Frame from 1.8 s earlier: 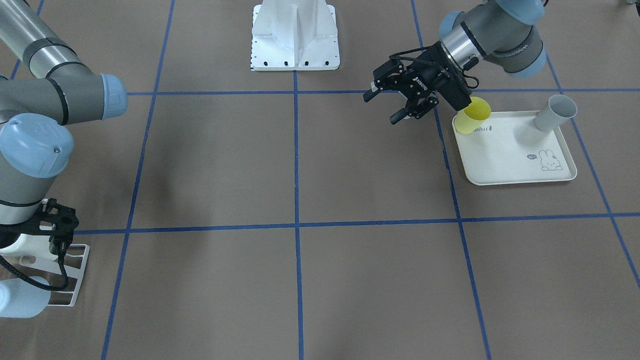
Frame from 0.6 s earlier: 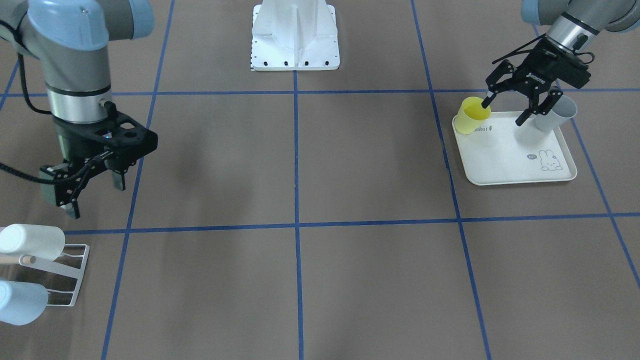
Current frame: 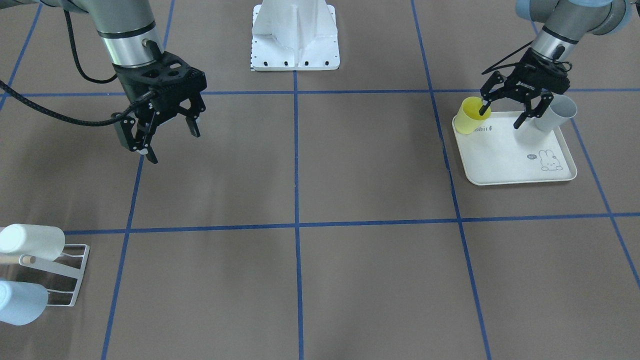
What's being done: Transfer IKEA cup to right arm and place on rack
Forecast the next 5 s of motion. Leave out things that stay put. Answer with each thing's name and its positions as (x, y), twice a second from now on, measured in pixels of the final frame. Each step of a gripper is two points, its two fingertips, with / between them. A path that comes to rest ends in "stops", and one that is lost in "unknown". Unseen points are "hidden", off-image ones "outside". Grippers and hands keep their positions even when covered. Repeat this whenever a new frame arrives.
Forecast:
yellow cup: (471, 116) (471, 116) (470, 115) (468, 110) (450, 97) (397, 75) (345, 52) (328, 55) (321, 63) (316, 66) (315, 67)
robot's left gripper: (513, 127)/(481, 115) (503, 127)/(473, 116) (486, 123)/(483, 122) (493, 115)/(493, 115) (464, 108)/(463, 107) (399, 79)/(398, 79) (355, 62)/(354, 62) (350, 75)/(349, 75) (337, 76)/(336, 75) (334, 79)/(334, 79) (333, 81)/(333, 80)
robot's right gripper: (193, 136)/(155, 160) (217, 110)/(185, 139) (218, 110)/(186, 139) (222, 110)/(190, 139) (246, 118)/(217, 149) (285, 104)/(263, 136) (314, 79)/(297, 111) (312, 65)/(298, 97) (313, 60)/(300, 92) stops

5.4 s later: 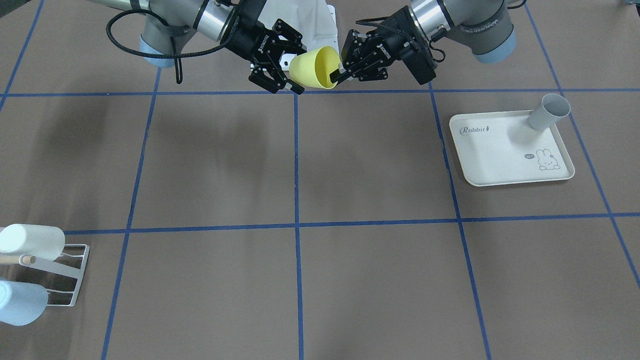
yellow cup: (314, 68) (307, 74) (272, 104) (186, 144) (64, 174) hidden hidden hidden hidden hidden hidden
robot's left gripper: (333, 81)/(333, 80) (344, 85)/(329, 70) (387, 104)/(362, 78) (422, 115)/(396, 90) stops
robot's right gripper: (313, 64)/(304, 88) (308, 67)/(299, 90) (281, 87)/(270, 109) (207, 147)/(188, 166) (76, 168)/(51, 185) outside outside outside outside outside outside

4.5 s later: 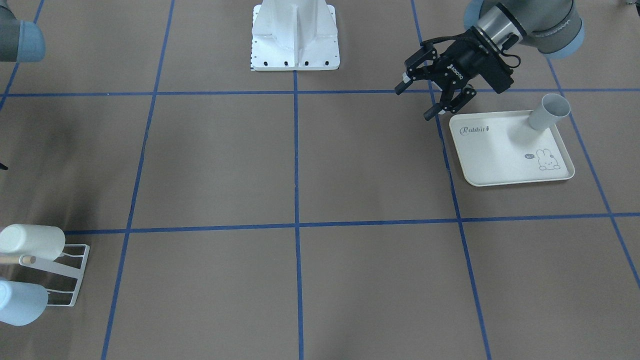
robot's left gripper: (424, 117)/(398, 93) (424, 117)/(398, 93) (424, 118)/(397, 94) (424, 118)/(397, 94) (424, 117)/(397, 93) (424, 118)/(398, 94) (424, 118)/(397, 94) (424, 118)/(397, 94) (423, 118)/(397, 94) (428, 117)/(401, 93) (494, 122)/(464, 100)

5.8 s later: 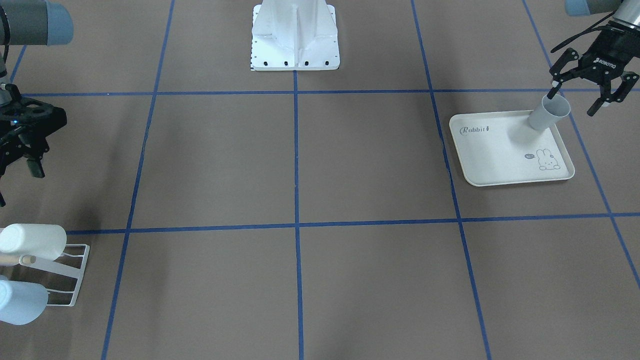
grey cup: (549, 112) (549, 112) (549, 112) (549, 112) (549, 112) (544, 111) (538, 109) (496, 103) (444, 95) (393, 87) (362, 87)
robot's left gripper: (588, 114)/(551, 99) (602, 106)/(567, 93) (610, 109)/(576, 98) (594, 118)/(561, 105) (581, 119)/(555, 108) (564, 115)/(563, 115) (555, 111)/(555, 111) (529, 127)/(529, 126) (476, 111)/(475, 110) (409, 100)/(409, 99) (362, 105)/(362, 104)
robot's right gripper: (42, 176)/(5, 202) (98, 139)/(56, 166) (112, 130)/(73, 158) (111, 129)/(73, 158) (111, 130)/(73, 158) (111, 130)/(74, 158) (117, 130)/(80, 158) (139, 139)/(107, 168) (196, 127)/(175, 159) (262, 109)/(245, 140) (298, 91)/(283, 121)

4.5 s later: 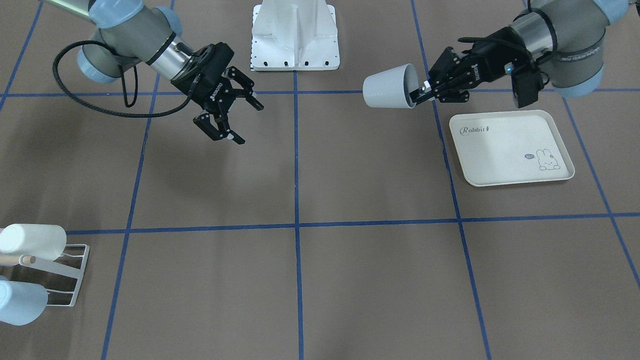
grey cup: (391, 87) (361, 87) (331, 87) (315, 87) (314, 86) (313, 86) (312, 86) (310, 86) (291, 104) (221, 143) (128, 188)
robot's left gripper: (408, 100)/(407, 99) (361, 105)/(360, 104) (337, 100)/(337, 99) (333, 96)/(333, 96) (333, 96)/(332, 96) (333, 97)/(333, 96) (333, 97)/(333, 96) (338, 102)/(330, 92) (385, 124)/(364, 100) (455, 153)/(429, 132) (482, 159)/(453, 138)
robot's right gripper: (264, 108)/(247, 139) (299, 91)/(283, 121) (308, 85)/(293, 114) (309, 82)/(294, 112) (310, 80)/(294, 110) (310, 80)/(296, 108) (310, 83)/(299, 106) (308, 82)/(297, 104) (297, 90)/(285, 112) (234, 134)/(213, 154) (111, 177)/(79, 198)

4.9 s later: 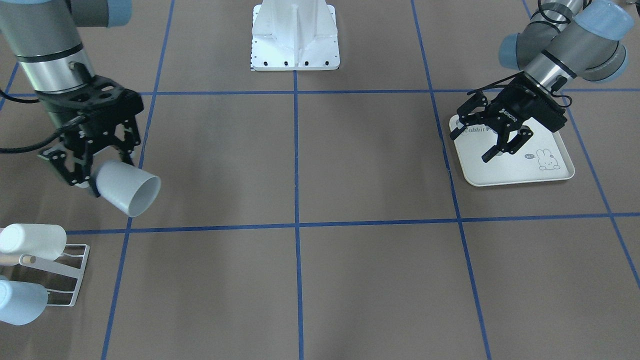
robot's right gripper: (131, 172)/(101, 193) outside outside outside outside outside outside outside outside stops

